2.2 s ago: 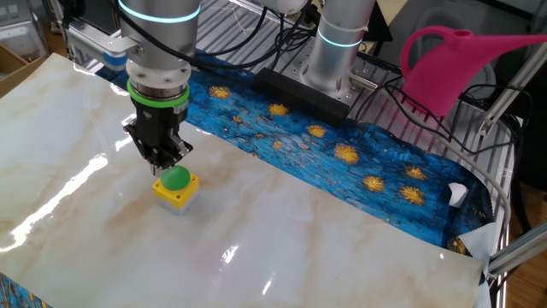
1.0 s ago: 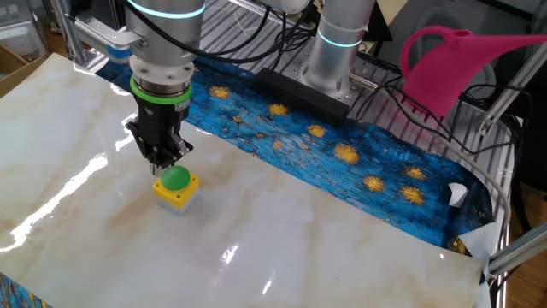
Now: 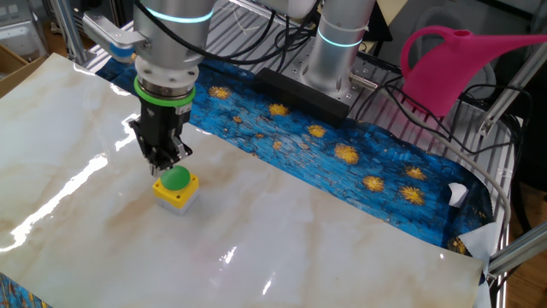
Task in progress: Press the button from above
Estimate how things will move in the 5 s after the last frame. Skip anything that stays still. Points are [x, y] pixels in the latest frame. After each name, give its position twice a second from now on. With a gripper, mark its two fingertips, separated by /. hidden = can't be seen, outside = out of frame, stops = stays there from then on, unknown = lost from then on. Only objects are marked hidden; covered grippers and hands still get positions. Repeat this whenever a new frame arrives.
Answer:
gripper: [157, 175]/[157, 175] [158, 174]/[158, 174] [160, 171]/[160, 171] [161, 166]/[161, 166] [179, 161]/[179, 161] [177, 165]/[177, 165] [170, 169]/[170, 169] [172, 169]/[172, 169] [173, 174]/[173, 174] [170, 177]/[170, 177] [168, 181]/[168, 181]

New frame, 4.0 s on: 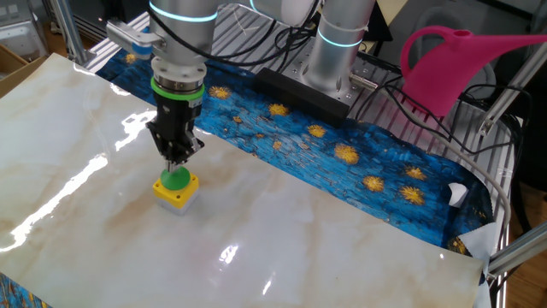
gripper: [174, 173]/[174, 173] [170, 176]/[170, 176] [168, 180]/[168, 180] [165, 189]/[165, 189] [166, 200]/[166, 200] [160, 213]/[160, 213] [153, 220]/[153, 220] [149, 224]/[149, 224] [146, 226]/[146, 226] [146, 226]/[146, 226] [157, 190]/[157, 190]

